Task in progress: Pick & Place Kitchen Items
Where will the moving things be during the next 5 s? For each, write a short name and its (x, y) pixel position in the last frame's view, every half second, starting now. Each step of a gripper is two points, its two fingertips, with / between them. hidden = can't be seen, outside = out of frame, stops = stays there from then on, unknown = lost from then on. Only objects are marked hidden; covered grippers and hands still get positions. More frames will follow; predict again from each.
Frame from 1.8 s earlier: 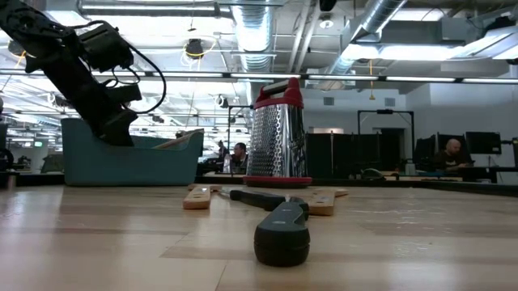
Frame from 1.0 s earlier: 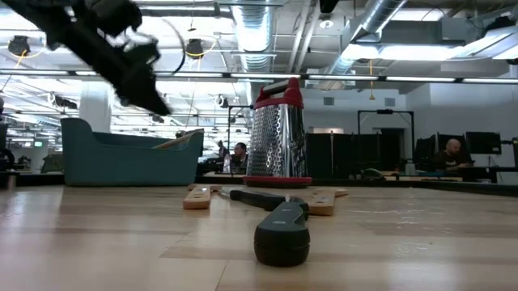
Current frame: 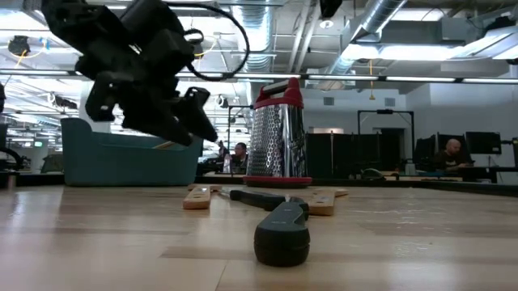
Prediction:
wooden spatula: (199, 195) (199, 195) (199, 195) (199, 195) (190, 196) (202, 196) (187, 191) (193, 193) (192, 193) (191, 193) (189, 177)
wooden slotted spoon: (325, 200) (325, 200) (325, 200) (325, 200) (325, 200) (325, 200) (331, 201) (336, 201) (336, 201) (336, 201) (341, 201)
large black-handled knife: (283, 229) (283, 229) (283, 229) (283, 229) (283, 229) (283, 229) (276, 227) (270, 226) stops
small black-handled knife: (254, 199) (254, 199) (254, 199) (254, 199) (254, 199) (254, 199) (261, 197) (265, 196) (265, 196) (265, 196) (272, 196)
robot's left gripper: (215, 138)/(193, 141) (219, 160)/(186, 164) (216, 177)/(181, 186) (211, 197)/(172, 208) (204, 204)/(178, 211) (203, 202)/(189, 207) (217, 168)/(212, 170) (224, 164)/(213, 167) (224, 164)/(203, 167) (218, 203)/(196, 208) (212, 206)/(204, 208)

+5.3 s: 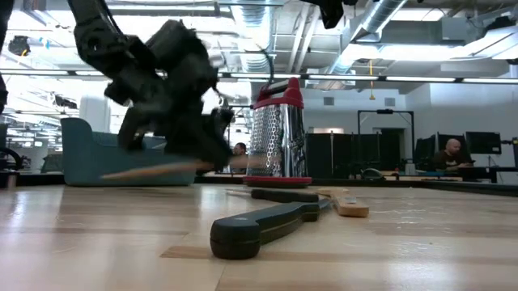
wooden spatula: (188, 167) (183, 87) (128, 31) hidden (40, 8) (18, 18) hidden hidden (15, 8) hidden hidden
robot's left gripper: (232, 166)/(227, 168) (243, 60)/(242, 58) outside outside outside outside outside outside outside outside outside

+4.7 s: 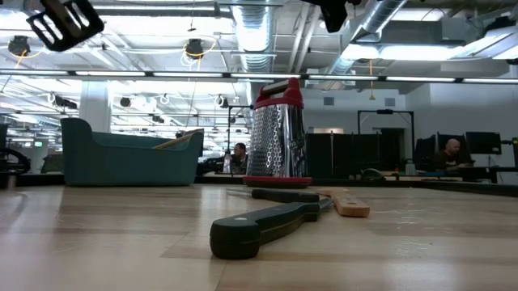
wooden spatula: hidden hidden (32, 11) (13, 4) (10, 2) hidden hidden hidden hidden hidden hidden
robot's left gripper: outside outside outside outside outside outside outside outside (181, 1)/outside (183, 29)/(187, 17) (183, 27)/(187, 15)
robot's right gripper: outside outside outside outside outside outside outside outside (312, 38)/(313, 51) (321, 129)/(333, 137) (334, 178)/(350, 185)

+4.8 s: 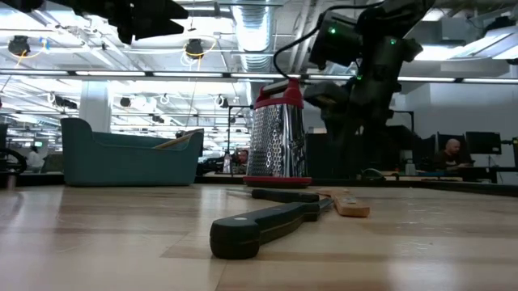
wooden slotted spoon: (345, 201) (353, 202) (360, 202) (380, 201) (402, 199) (414, 198) (418, 198) (422, 198) (392, 174) (332, 85) (279, 25)
robot's left gripper: (183, 28)/(187, 16) (183, 26)/(188, 14) (183, 26)/(188, 13) (183, 25)/(188, 13) (184, 25)/(188, 13) (184, 25)/(188, 12) (184, 25)/(188, 12) (184, 24)/(188, 11) (184, 24)/(188, 10) (186, 15)/outside outside
robot's right gripper: (332, 169)/(347, 176) (321, 193)/(338, 199) (338, 202)/(352, 206) (381, 192)/(391, 192) (378, 190)/(390, 189) (372, 191)/(393, 189) (382, 199)/(400, 198) (384, 199)/(392, 198) (354, 176)/(361, 176) (311, 78)/(316, 84) outside

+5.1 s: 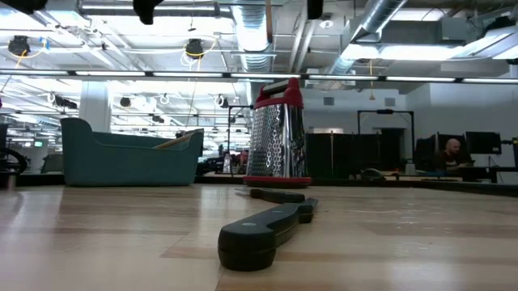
wooden slotted spoon: (269, 15) (255, 8) (248, 4) (248, 3) hidden hidden hidden hidden (204, 22) (178, 49) (166, 74)
robot's left gripper: outside outside outside outside outside outside outside outside (207, 19)/(207, 19) (172, 64)/(172, 63) (153, 86)/(153, 86)

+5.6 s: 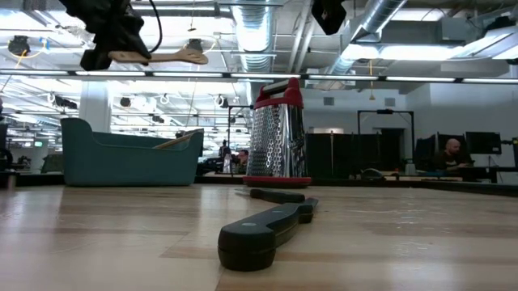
wooden slotted spoon: (160, 57) (175, 38) (193, 6) hidden (191, 3) (185, 42) (182, 48) (180, 54) (177, 62) (174, 69) (171, 75)
robot's left gripper: (148, 61)/(148, 61) (170, 38)/(170, 37) outside outside outside outside (192, 10)/(192, 9) (191, 18)/(190, 18) (182, 25)/(181, 24) (174, 31)/(173, 31) (176, 54)/(175, 53)
robot's right gripper: outside outside outside outside outside outside outside outside outside outside/(301, 1) outside/(302, 3)

